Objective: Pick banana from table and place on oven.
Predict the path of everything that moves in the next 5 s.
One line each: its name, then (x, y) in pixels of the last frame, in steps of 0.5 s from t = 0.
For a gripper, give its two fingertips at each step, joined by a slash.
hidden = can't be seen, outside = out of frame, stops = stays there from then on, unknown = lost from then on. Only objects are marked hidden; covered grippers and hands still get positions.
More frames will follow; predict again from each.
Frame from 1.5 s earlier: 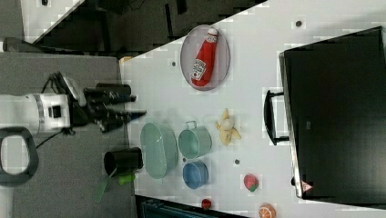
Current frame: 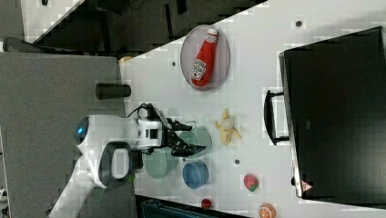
peeled banana plush toy: (227, 128) (227, 128) (228, 127) (230, 125) (200, 124) (169, 122) (146, 125) (160, 129) (251, 125) (311, 120) (315, 117)
black two-finger robot gripper: (192, 128)/(206, 148) (203, 121)/(217, 139) (214, 123)/(227, 136) (224, 131)/(234, 139) (194, 131)/(204, 139) (163, 131)/(173, 138) (140, 137)/(151, 146) (154, 144)/(164, 155) (244, 142)/(255, 153) (291, 139)/(305, 151) (261, 135)/(282, 151)

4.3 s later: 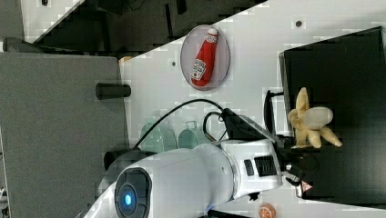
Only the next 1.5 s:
peeled banana plush toy: (310, 122) (313, 118) (317, 115) (320, 111)
black two-finger robot gripper: (302, 140)/(314, 151) (271, 137)/(291, 151) (241, 133)/(268, 151) (215, 130)/(247, 151)

